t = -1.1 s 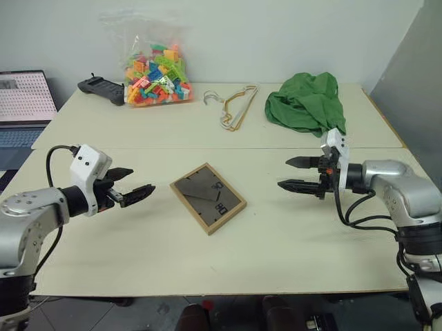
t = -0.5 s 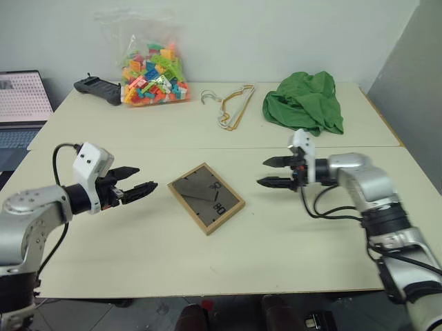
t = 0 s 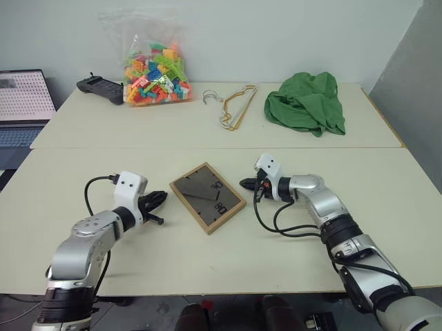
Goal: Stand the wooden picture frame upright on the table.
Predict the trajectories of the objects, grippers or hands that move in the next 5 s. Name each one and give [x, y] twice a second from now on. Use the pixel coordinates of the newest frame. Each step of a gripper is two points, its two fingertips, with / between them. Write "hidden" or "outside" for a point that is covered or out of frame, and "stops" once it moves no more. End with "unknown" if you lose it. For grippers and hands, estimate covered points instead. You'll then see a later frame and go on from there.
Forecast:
wooden picture frame: [208, 198] [220, 198] [233, 203] [233, 203] [227, 206] [226, 206] [230, 185] [228, 168] [229, 166] [240, 170] [247, 174]
left gripper: [165, 192]/[168, 194] [195, 191]/[196, 194] [206, 204]/[206, 207] [198, 220]/[194, 223] [215, 224]/[212, 228] [221, 221]/[218, 226] [223, 203]/[221, 207] [222, 188]/[221, 193] [223, 185]/[221, 190] [231, 186]/[228, 192] [237, 188]/[233, 193]
right gripper: [240, 181]/[239, 183] [245, 190]/[244, 192] [263, 191]/[263, 193] [258, 188]/[256, 190] [248, 194]/[247, 196] [246, 194]/[245, 197] [250, 153]/[245, 161] [239, 135]/[228, 153] [251, 136]/[237, 162] [278, 138]/[268, 144] [261, 160]/[256, 139]

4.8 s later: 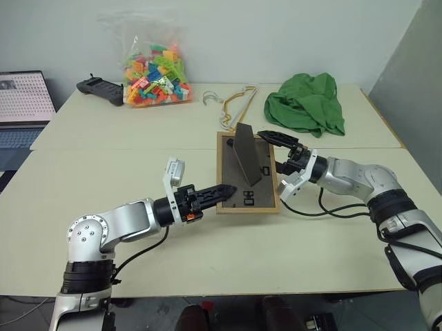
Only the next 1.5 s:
wooden picture frame: [247, 172] [247, 178] [242, 161] [233, 159]
left gripper: [237, 188]/[233, 194] [236, 187]/[233, 193] [191, 179]/[187, 184] [181, 183]/[207, 198]
right gripper: [264, 161]/[257, 133] [257, 159]/[254, 148] [251, 165]/[251, 157] [235, 180]/[232, 184]

